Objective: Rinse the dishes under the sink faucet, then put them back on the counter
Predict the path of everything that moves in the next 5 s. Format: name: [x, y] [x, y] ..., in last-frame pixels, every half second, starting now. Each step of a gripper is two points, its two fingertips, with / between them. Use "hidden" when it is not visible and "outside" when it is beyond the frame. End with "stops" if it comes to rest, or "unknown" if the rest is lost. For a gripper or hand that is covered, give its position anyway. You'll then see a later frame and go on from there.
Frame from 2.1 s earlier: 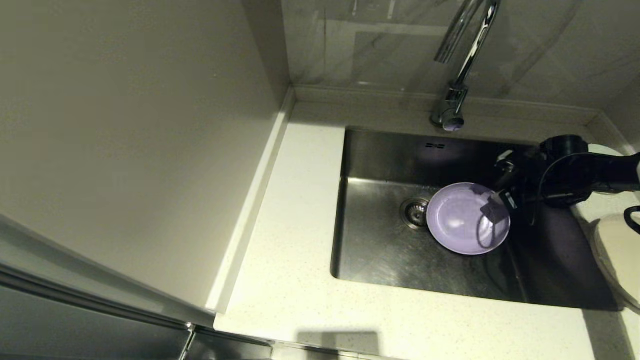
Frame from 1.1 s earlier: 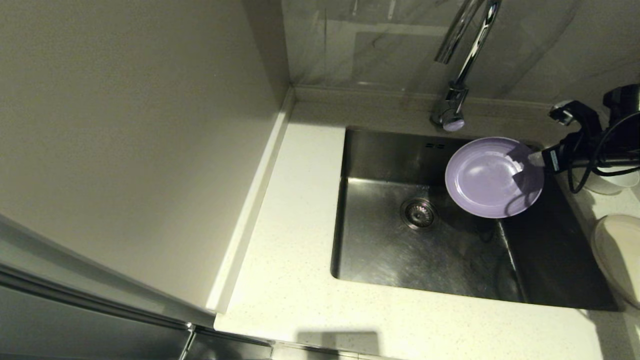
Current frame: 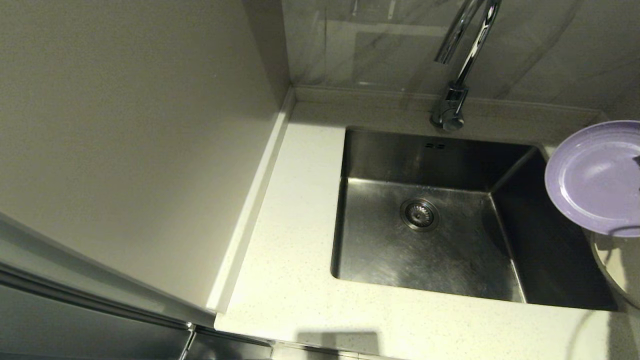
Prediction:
purple plate: [611, 179] [638, 271] [639, 287] [639, 304] [639, 335] [639, 342] [639, 326] [639, 330] [637, 333] [638, 337] [639, 341]

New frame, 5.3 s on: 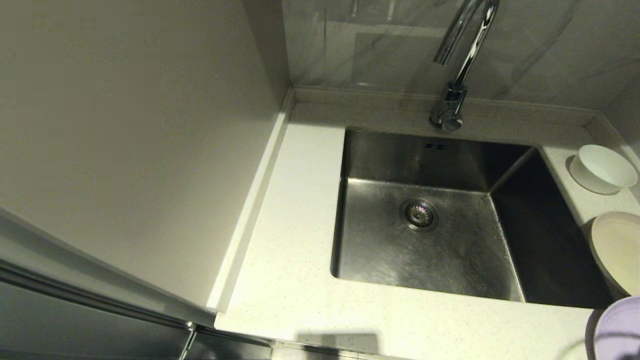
purple plate: [639, 343] [639, 332] stops
beige plate: [639, 262] [633, 243] [630, 236] stops
robot's right gripper: outside outside outside outside [639, 256]/outside [638, 208]/[639, 208] outside outside outside outside outside

